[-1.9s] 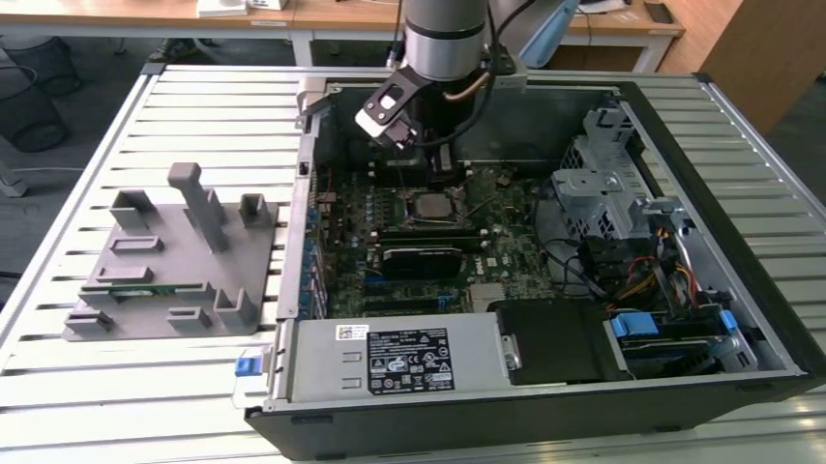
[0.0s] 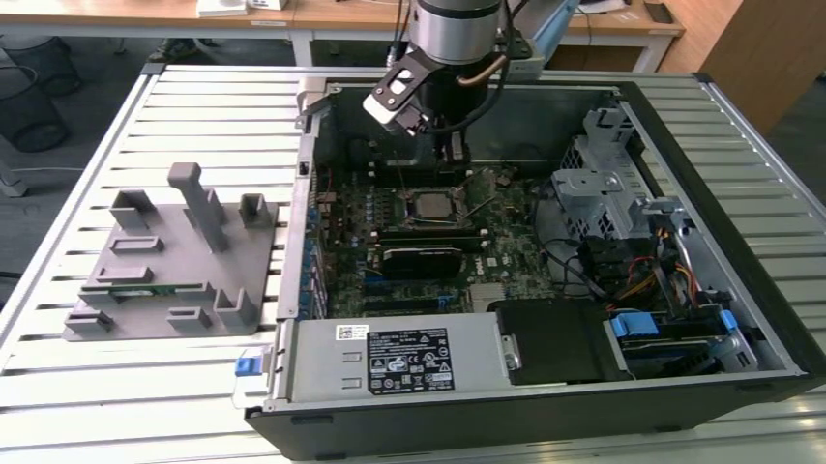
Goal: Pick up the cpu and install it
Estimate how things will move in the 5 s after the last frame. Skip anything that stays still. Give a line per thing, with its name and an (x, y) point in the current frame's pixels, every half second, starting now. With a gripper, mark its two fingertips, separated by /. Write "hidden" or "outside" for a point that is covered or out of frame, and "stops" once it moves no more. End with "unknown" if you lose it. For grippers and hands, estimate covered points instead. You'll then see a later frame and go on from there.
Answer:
gripper: (441, 187)/(441, 186) (450, 187)/(449, 186) (452, 182)/(452, 182) (458, 182)/(458, 181) (467, 182)/(467, 181) (473, 181)/(473, 181) (478, 181)/(477, 181) (481, 182)/(481, 181) (484, 182)/(484, 182) stops

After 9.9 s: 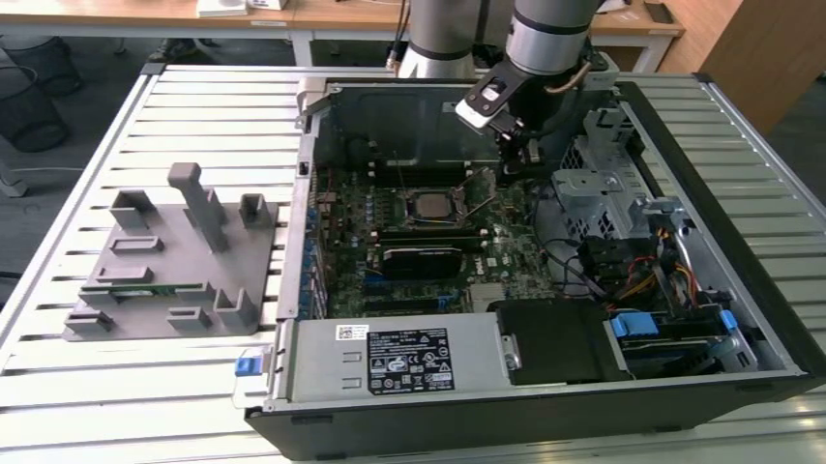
metal CPU socket retention bracket: (479, 192) (478, 191) (475, 190) (471, 189) (465, 188) (458, 189) (451, 193) (444, 196) (438, 200) stops
gripper: (502, 187)/(502, 187) (501, 187)/(500, 187) (495, 187)/(495, 187) (489, 187)/(489, 187) (482, 187)/(482, 187) (475, 187)/(475, 187) (468, 188)/(468, 187) (461, 188)/(461, 187) (453, 188)/(452, 188) (446, 188)/(446, 188) (441, 189)/(441, 188)

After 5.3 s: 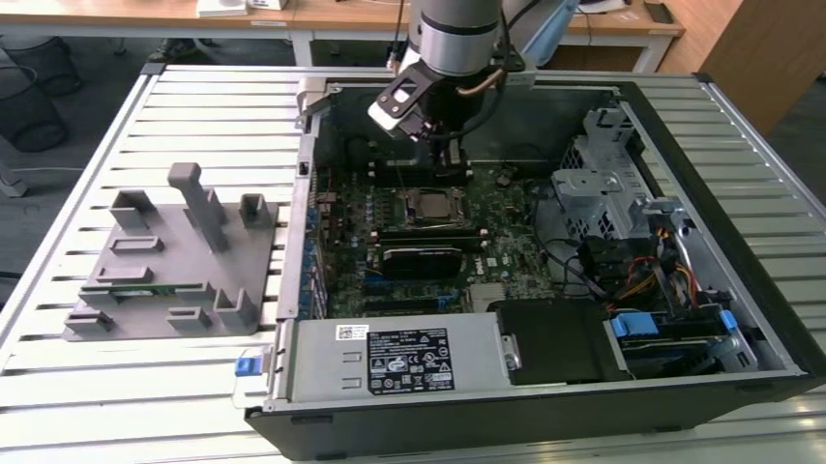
gripper: (438, 189)/(438, 189) (429, 190)/(429, 190) (425, 193)/(425, 193) (421, 197)/(421, 196) (420, 200)/(420, 200) (419, 202)/(419, 202) (418, 205)/(418, 204) stops

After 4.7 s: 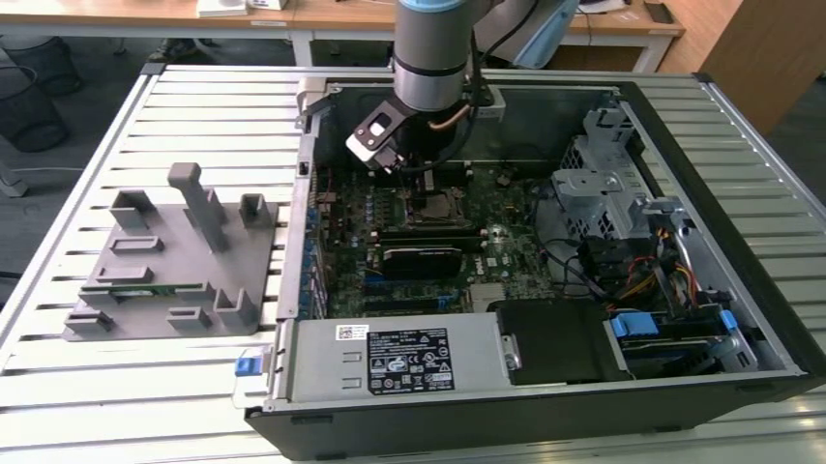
gripper: (417, 210)/(417, 210) (417, 207)/(417, 206) (418, 206)/(418, 205) (423, 205)/(423, 205) (428, 205)/(428, 205) (431, 205)/(431, 205) (432, 205)/(432, 205) (432, 205)/(432, 205) (433, 201)/(433, 201) (434, 196)/(434, 196) (435, 191)/(435, 190)

